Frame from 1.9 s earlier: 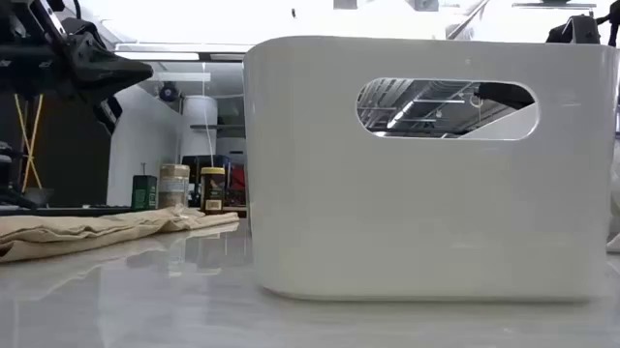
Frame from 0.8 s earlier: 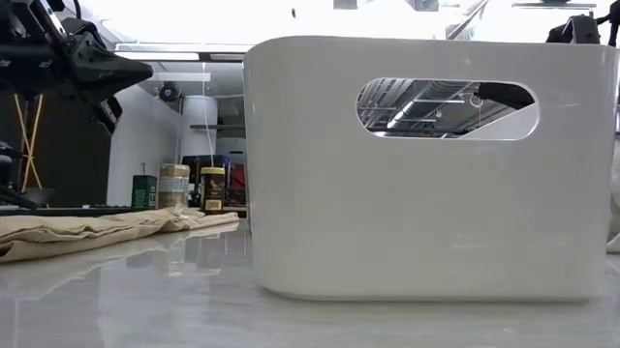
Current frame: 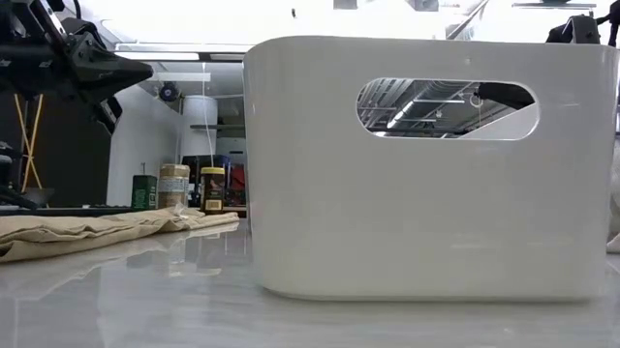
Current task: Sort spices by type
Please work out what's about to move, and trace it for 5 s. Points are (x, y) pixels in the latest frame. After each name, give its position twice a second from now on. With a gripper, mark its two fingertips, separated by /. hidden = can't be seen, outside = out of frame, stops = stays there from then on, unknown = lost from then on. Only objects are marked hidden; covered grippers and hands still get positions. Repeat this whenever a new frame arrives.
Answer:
robot's right gripper: (477, 109)/(477, 109) (477, 109)/(477, 109) (477, 109)/(477, 109) (477, 109)/(477, 109) (477, 109)/(477, 109) (477, 109)/(477, 109) (477, 109)/(477, 109) (477, 109)/(477, 109) (477, 109)/(477, 109) (489, 68)/(489, 68) (445, 120)/(445, 120)

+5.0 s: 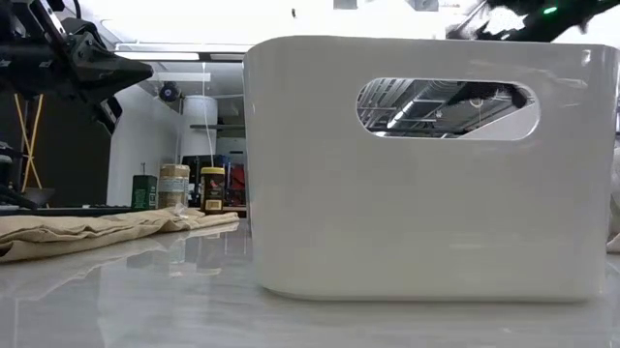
robot's right gripper: (445, 120)/(445, 120) (452, 145)/(460, 146) (449, 183)/(477, 182) (450, 193)/(477, 191) (448, 204)/(475, 202) (447, 191)/(464, 190) (359, 95)/(371, 104) (322, 159)/(334, 160) (322, 184)/(334, 182) (333, 188)/(344, 186) (331, 189)/(346, 185)

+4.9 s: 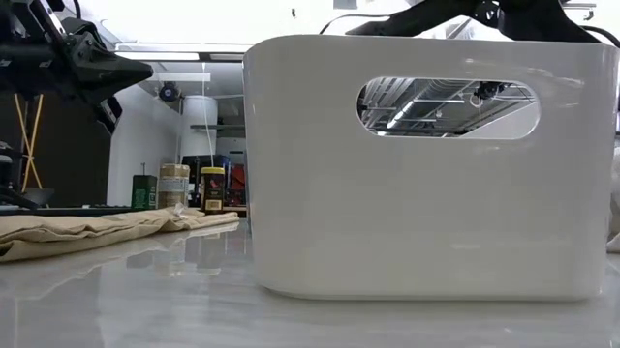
robot's left gripper: (151, 71)/(151, 71) (151, 71)/(151, 71) (151, 71)/(151, 71) (151, 71)/(151, 71) (151, 71)/(151, 71) (153, 71)/(153, 71) (158, 59)/(158, 59) (183, 55)/(186, 38) (218, 125)/(234, 117) (208, 161)/(223, 163) (212, 164)/(227, 165)
robot's right gripper: (331, 189)/(346, 185) (328, 158)/(343, 157) (387, 110)/(400, 121) outside (457, 73)/(482, 105) (355, 38)/(368, 74) (345, 27)/(357, 63) (349, 39)/(360, 71) stops

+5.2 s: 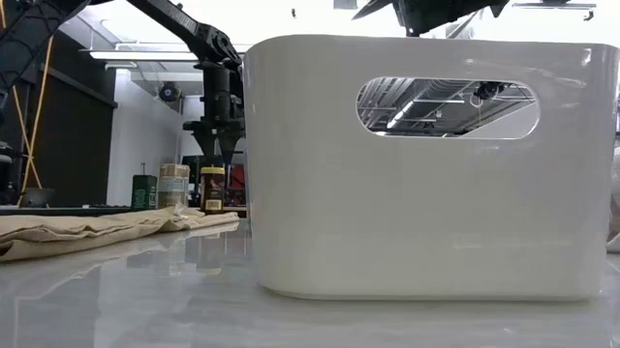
robot's left gripper: (212, 164)/(227, 165) (210, 165)/(227, 166) (208, 166)/(229, 167) (201, 186)/(222, 188) (204, 187)/(217, 189) (241, 143)/(251, 141) (297, 130)/(300, 131) (293, 174)/(296, 177) (302, 174)/(306, 178) (292, 119)/(303, 107) (172, 23)/outside
robot's right gripper: (349, 39)/(359, 73) (348, 39)/(359, 73) (348, 39)/(360, 73) (348, 39)/(360, 73) (349, 37)/(360, 71) outside/(382, 28) outside/(384, 26) outside/(385, 28) outside/(385, 30) outside/(386, 34) (382, 14)/(391, 48)

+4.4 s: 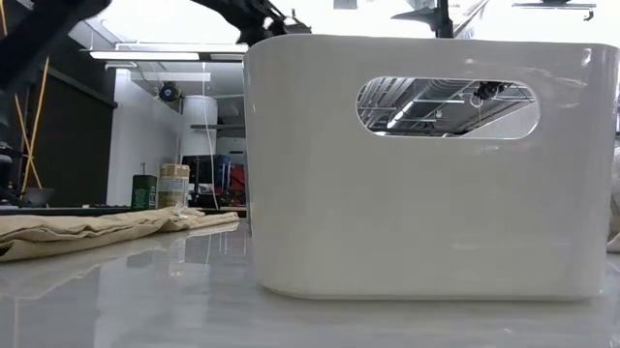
robot's left gripper: (291, 137)/(301, 132) (226, 40)/(226, 0) outside outside outside outside outside (247, 67)/(256, 57) (312, 137)/(315, 135) (317, 168)/(318, 171) (321, 160)/(322, 164)
robot's right gripper: outside/(386, 33) (381, 9)/(390, 44) (386, 27)/(397, 60) (394, 36)/(404, 69) (395, 40)/(406, 72) (397, 42)/(407, 74) (399, 45)/(410, 76) (393, 23)/(401, 56) (391, 38)/(406, 66) stops

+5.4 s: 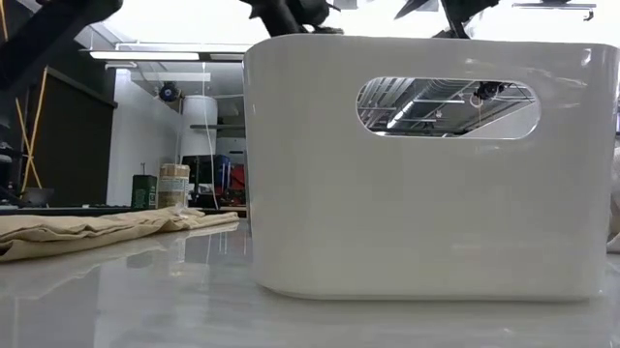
robot's left gripper: (319, 108)/(329, 101) (310, 83)/(323, 60) (263, 86)/(273, 60) (243, 66)/(251, 46) (241, 57)/(249, 38) (241, 57)/(249, 39) (238, 63)/(248, 49) stops
robot's right gripper: (391, 39)/(405, 66) (406, 95)/(426, 113) (453, 170)/(474, 168) (483, 173)/(483, 173) (496, 181)/(497, 181) (503, 189)/(503, 189) (493, 196)/(493, 196) (484, 197)/(484, 197) (479, 193)/(479, 193) (480, 149)/(480, 149) (462, 147)/(476, 148)

